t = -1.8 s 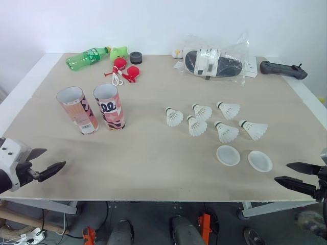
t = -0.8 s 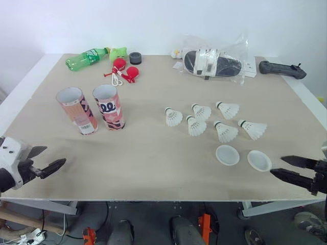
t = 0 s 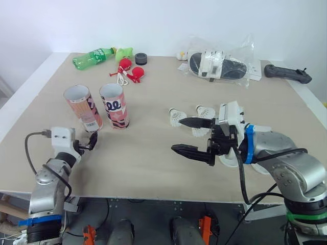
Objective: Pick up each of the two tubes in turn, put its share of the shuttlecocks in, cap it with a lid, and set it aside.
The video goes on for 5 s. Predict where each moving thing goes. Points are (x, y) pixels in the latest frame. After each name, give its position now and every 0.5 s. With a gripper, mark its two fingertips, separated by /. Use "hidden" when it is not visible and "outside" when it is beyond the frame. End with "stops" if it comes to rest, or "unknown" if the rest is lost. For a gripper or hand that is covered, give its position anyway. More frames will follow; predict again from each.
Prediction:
orange and pink tube with cross pattern: (81, 110) (81, 110) (82, 108) (67, 121) (102, 133) (126, 141) (130, 143) stops
white shuttlecock: (175, 117) (175, 117) (175, 117) (175, 117) (175, 117) (175, 117) (175, 117) (173, 116) (170, 114) (163, 100) (171, 112)
left gripper: (97, 131)/(75, 130) (103, 123)/(79, 121) (102, 117)/(81, 116) (91, 134)/(69, 127) (106, 155)/(96, 139) (121, 164)/(114, 145) (124, 165)/(117, 146) stops
right gripper: (171, 148)/(178, 121) (166, 145)/(174, 119) (163, 142)/(171, 116) (174, 140)/(181, 116) (193, 146)/(199, 125) (182, 138)/(198, 122) (165, 135)/(183, 123) (162, 128)/(177, 120) (163, 120)/(174, 116) (155, 103)/(162, 103) (167, 122)/(171, 120)

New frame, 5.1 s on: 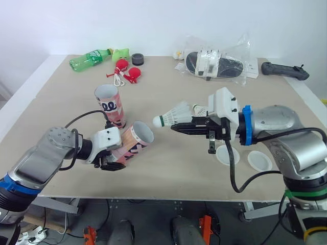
white shuttlecock: (174, 116) (152, 130) hidden hidden hidden hidden hidden hidden hidden hidden hidden
white shuttlecock: (198, 126) hidden (198, 126) (198, 126) (201, 126) (197, 128) (182, 116) (167, 121) (156, 130) hidden hidden
right gripper: (171, 128)/(174, 125) (153, 140)/(156, 137) (162, 135)/(171, 108) (188, 139)/(206, 124) (185, 133)/(206, 124) (186, 132)/(198, 128) (179, 125)/(184, 122) (168, 132)/(172, 129) (161, 149)/(161, 131) (180, 132)/(192, 108) (207, 138)/(228, 123)

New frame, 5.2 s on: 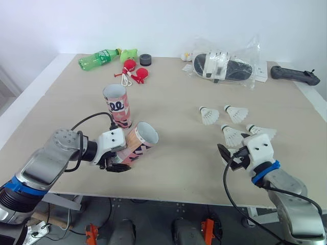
orange and pink tube with cross pattern: (135, 144) (135, 144) (135, 145) (136, 145) (136, 145) (136, 145) (136, 145) (137, 144) (136, 145) (137, 145) (145, 144)
white shuttlecock: (228, 133) (228, 133) (229, 134) (202, 130) (174, 127) (156, 131) (148, 136) (145, 138) hidden (142, 140) (150, 138)
left gripper: (131, 168)/(124, 149) (131, 168)/(124, 149) (131, 168)/(123, 150) (131, 168)/(124, 149) (132, 168)/(124, 149) (132, 168)/(125, 149) (132, 168)/(125, 149) (132, 168)/(125, 149) (132, 168)/(125, 149) (133, 168)/(125, 149) (142, 167)/(133, 149)
right gripper: (218, 144)/(241, 134) (212, 141)/(235, 132) (223, 137)/(230, 135) (198, 136)/(203, 134) (172, 136)/(176, 133) (160, 140)/(160, 126) (156, 141)/(155, 123) (153, 135)/(153, 132) (136, 145)/(135, 143) (141, 142)/(139, 139) (163, 124)/(162, 121)

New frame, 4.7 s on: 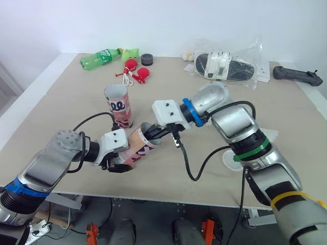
orange and pink tube with cross pattern: (137, 144) (150, 143) (161, 139) (172, 136) stops
white shuttlecock: (142, 140) (156, 136) (164, 132) (173, 128) (173, 128) (173, 128) (173, 128) (173, 128) (174, 128) hidden hidden
round white plastic lid: (231, 157) (231, 157) (231, 157) (231, 157) (231, 157) (213, 131) (193, 113) (178, 114) (176, 120) stops
left gripper: (133, 168)/(126, 149) (147, 167)/(138, 149) (165, 161)/(151, 146) (182, 155)/(163, 143) stops
right gripper: (146, 139)/(144, 135) (174, 115)/(173, 111) (204, 135)/(202, 122) (233, 155)/(230, 134) (229, 154)/(227, 138) (212, 125)/(210, 118) (191, 105)/(191, 102) (175, 105)/(175, 102) (173, 114)/(171, 106) (175, 120)/(169, 104) (170, 106)/(167, 100)

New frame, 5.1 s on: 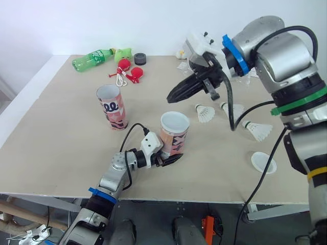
orange and pink tube with cross pattern: (174, 136) (173, 136) (173, 137) (173, 138) (172, 139) (170, 139) (168, 138) (160, 136) (222, 92) (322, 92) (318, 131)
round white plastic lid: (175, 122) (174, 122) (174, 123) (174, 125) (174, 126) (172, 126) (170, 125) (161, 123) (233, 73) hidden hidden
left gripper: (183, 154)/(165, 143) (183, 154)/(165, 143) (182, 156)/(165, 143) (181, 159)/(166, 143) (180, 161)/(166, 142) (163, 165)/(153, 146) (153, 167)/(144, 148) (152, 167)/(143, 148) (166, 155)/(155, 137) (206, 136)/(191, 116) (219, 139)/(204, 117)
right gripper: (168, 103)/(167, 99) (170, 125)/(169, 122) (180, 131)/(181, 122) (190, 137)/(193, 122) (200, 142)/(206, 122) (177, 158)/(187, 139) (162, 162)/(172, 144) (153, 158)/(164, 142) (196, 114)/(215, 107) (295, 101)/(315, 100) (293, 142)/(312, 138)

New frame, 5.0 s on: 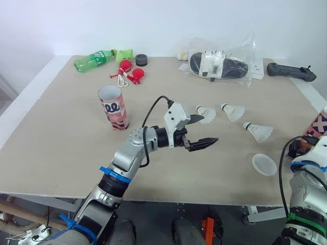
orange and pink tube with cross pattern: (318, 131) (317, 133) (316, 136) stops
pink tube with dark lettering: (114, 107) (114, 107) (114, 107) (114, 107) (114, 107) (114, 106) (116, 107) (122, 110) (128, 114) (137, 124) (144, 132)
left gripper: (219, 139)/(204, 117) (201, 142)/(186, 123) (183, 146)/(168, 129) (165, 147)/(149, 133) (142, 137)/(122, 130) (129, 127)/(107, 124) (130, 123)/(110, 118) (133, 128)/(115, 120) (134, 135)/(121, 122) (135, 146)/(126, 130) (135, 155)/(130, 137)
right gripper: (293, 142)/(312, 138) (256, 144)/(275, 135) (220, 146)/(238, 131) (189, 147)/(205, 128) (177, 147)/(188, 126) (169, 147)/(177, 124) (172, 143)/(182, 122) (181, 135)/(193, 116) (188, 127)/(203, 111) (187, 122)/(206, 112) (185, 118)/(207, 112)

